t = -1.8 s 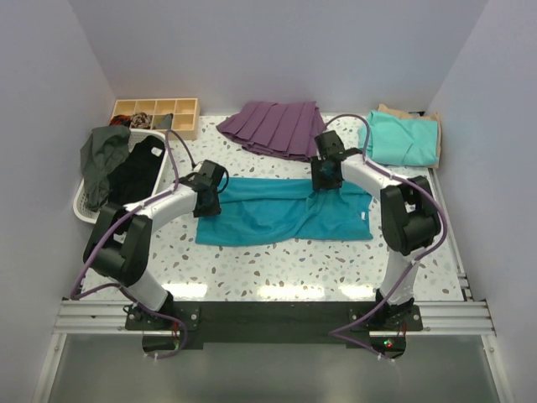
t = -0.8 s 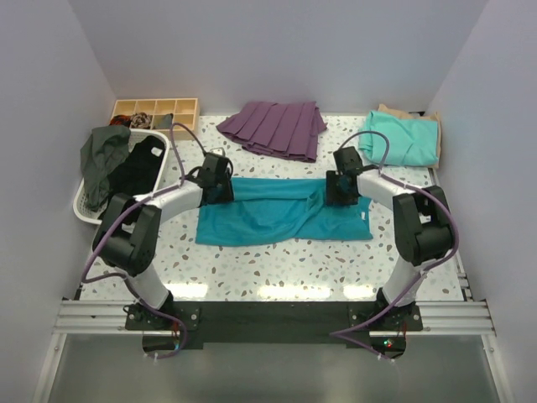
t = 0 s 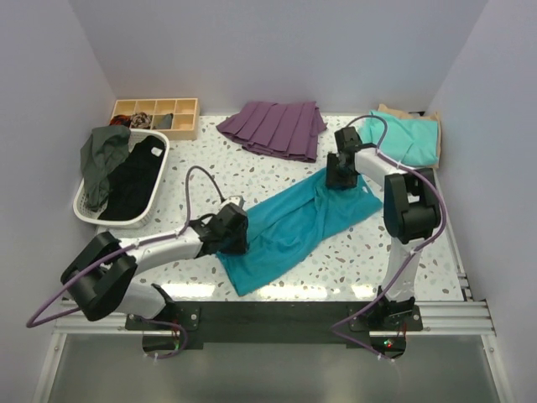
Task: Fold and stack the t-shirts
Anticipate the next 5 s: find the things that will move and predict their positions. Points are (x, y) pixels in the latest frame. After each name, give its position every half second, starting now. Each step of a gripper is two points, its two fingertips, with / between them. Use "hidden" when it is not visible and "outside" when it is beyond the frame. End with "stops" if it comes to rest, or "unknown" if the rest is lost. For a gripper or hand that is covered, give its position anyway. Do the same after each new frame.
dark teal t-shirt: (296, 229) (285, 248) (281, 254) (280, 252) (272, 240) (262, 225) stops
robot's left gripper: (239, 250)/(247, 250) (232, 298)/(242, 300) (266, 209)/(282, 214) (319, 197)/(331, 205) (291, 174)/(303, 178) (266, 160)/(278, 162) (266, 153)/(280, 156) (259, 229)/(272, 233) (263, 227)/(275, 231) (270, 230)/(282, 234) (276, 233)/(276, 233)
robot's right gripper: (329, 187)/(342, 188) (302, 184)/(315, 182) (342, 168)/(365, 169) (355, 194)/(379, 197) (351, 204)/(375, 207) (319, 217)/(338, 217) (312, 221)/(333, 220) (313, 221)/(335, 220) (313, 221)/(334, 220) stops

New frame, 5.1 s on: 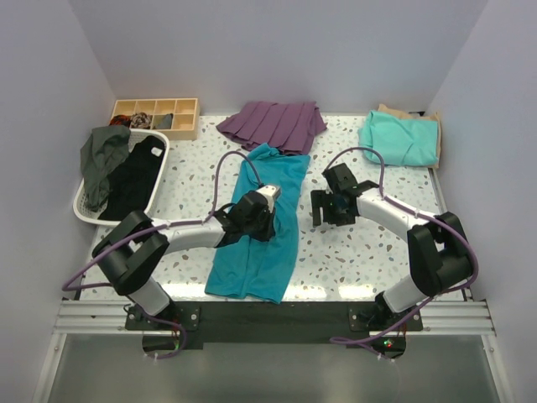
dark teal t-shirt: (260, 225) (257, 227) (254, 230) (254, 230) (254, 231) (266, 230) (279, 233) (283, 233) stops
robot's left gripper: (275, 233)/(275, 233) (263, 241)/(263, 241) (244, 237)/(253, 239) (215, 211)/(232, 209) (211, 224)/(227, 222) (214, 229)/(230, 228) (221, 234)/(236, 234) (231, 258)/(245, 260) (234, 298)/(248, 302) (240, 298)/(253, 300) (250, 296)/(250, 296)
robot's right gripper: (314, 225)/(336, 224) (314, 225)/(336, 225) (303, 218)/(323, 218) (259, 234)/(275, 229) (260, 269)/(277, 263) (276, 263)/(298, 259) (296, 261)/(320, 255) (306, 264)/(328, 261) (314, 292)/(333, 293) (305, 295)/(316, 296) (310, 290)/(310, 290)

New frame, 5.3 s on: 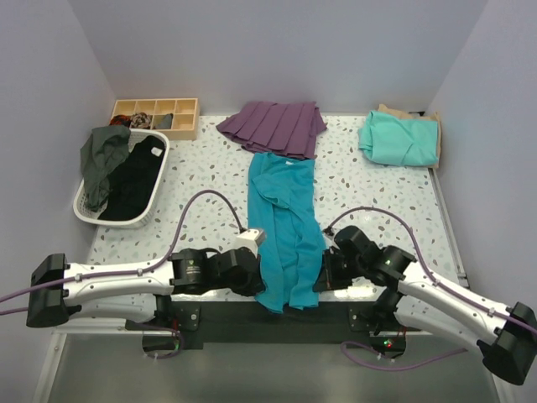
dark teal t-shirt: (285, 232) (286, 243) (285, 246) (285, 247) (286, 241) (287, 231) (288, 225) stops
robot's left gripper: (264, 288)/(264, 288) (248, 302)/(257, 305) (240, 241)/(258, 242) (273, 190)/(288, 192) (284, 182)/(297, 184) (293, 164)/(305, 167) (284, 160)/(296, 163) (260, 170)/(274, 173) (236, 249)/(250, 251) (235, 280)/(247, 282) (249, 293)/(257, 294)
robot's right gripper: (314, 289)/(314, 289) (326, 307)/(333, 307) (317, 255)/(335, 254) (300, 209)/(319, 209) (299, 207)/(318, 207) (311, 227)/(331, 227) (321, 238)/(343, 241) (324, 271)/(343, 275) (322, 282)/(341, 287) (314, 283)/(329, 288) (315, 289)/(320, 291)

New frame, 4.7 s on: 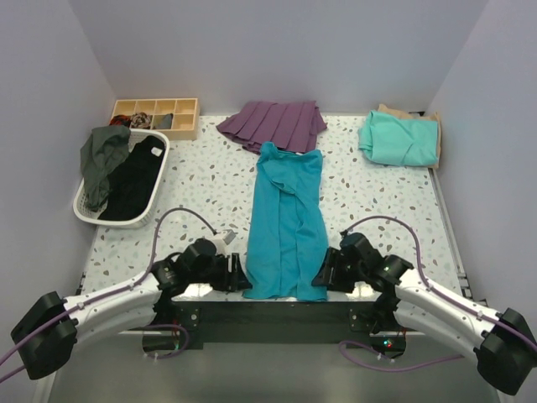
dark teal t-shirt: (288, 225) (288, 226) (288, 222) (287, 210) (289, 202) (289, 197) stops
robot's left gripper: (240, 285)/(251, 287) (251, 296)/(252, 296) (258, 276)/(258, 276) (259, 246)/(259, 246) (263, 217)/(263, 217) (256, 193)/(260, 193) (251, 179)/(262, 180) (263, 206)/(271, 207) (270, 197)/(277, 198) (261, 187)/(269, 188) (246, 192)/(256, 194)
robot's right gripper: (313, 284)/(325, 289) (317, 292)/(317, 292) (311, 276)/(311, 276) (308, 245)/(308, 245) (311, 218)/(311, 218) (311, 205)/(324, 206) (300, 191)/(319, 191) (289, 220)/(306, 220) (293, 203)/(312, 204) (305, 195)/(325, 196) (311, 200)/(334, 201)

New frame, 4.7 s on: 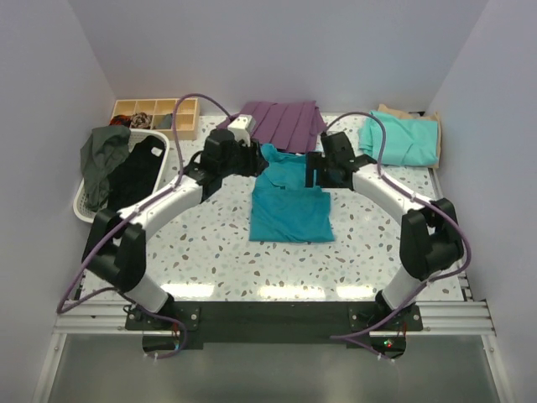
dark teal t-shirt: (290, 196) (290, 196) (290, 196) (292, 197) (294, 200) (293, 207) (293, 211) (293, 212) (290, 217) (290, 210) (290, 201)
robot's left gripper: (258, 162)/(267, 164) (239, 229)/(249, 231) (250, 240)/(258, 241) (259, 239)/(261, 239) (255, 237)/(255, 237) (256, 259)/(260, 261) (249, 251)/(256, 252) (259, 257)/(259, 257) (251, 262)/(251, 262) (255, 242)/(255, 242) (257, 203)/(257, 203)
robot's right gripper: (308, 184)/(330, 184) (317, 225)/(339, 228) (318, 235)/(338, 242) (312, 232)/(319, 235) (321, 240)/(323, 240) (320, 244)/(337, 250) (322, 251)/(340, 258) (325, 255)/(327, 255) (327, 257)/(327, 258) (324, 242)/(326, 243) (314, 198)/(317, 198)

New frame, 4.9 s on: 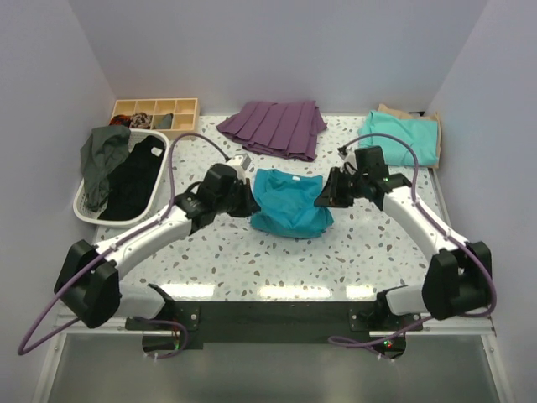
dark teal t-shirt: (290, 203) (287, 187) (286, 173) (286, 173) (286, 174) (288, 188) (289, 205) (289, 210) (290, 208) (292, 204) (294, 203)
robot's left gripper: (259, 208)/(259, 208) (260, 170)/(260, 170) (250, 153)/(250, 153) (239, 155)/(248, 154) (261, 142)/(269, 142) (265, 177)/(273, 176) (262, 213)/(270, 213) (266, 193)/(274, 193) (271, 198)/(278, 198) (264, 179)/(272, 180) (248, 166)/(257, 167)
robot's right gripper: (315, 203)/(318, 204) (307, 169)/(309, 169) (314, 152)/(316, 152) (315, 150)/(331, 156) (289, 155)/(305, 159) (289, 176)/(304, 180) (291, 204)/(308, 207) (291, 192)/(308, 193) (290, 195)/(307, 197) (296, 192)/(314, 192) (300, 177)/(320, 176)

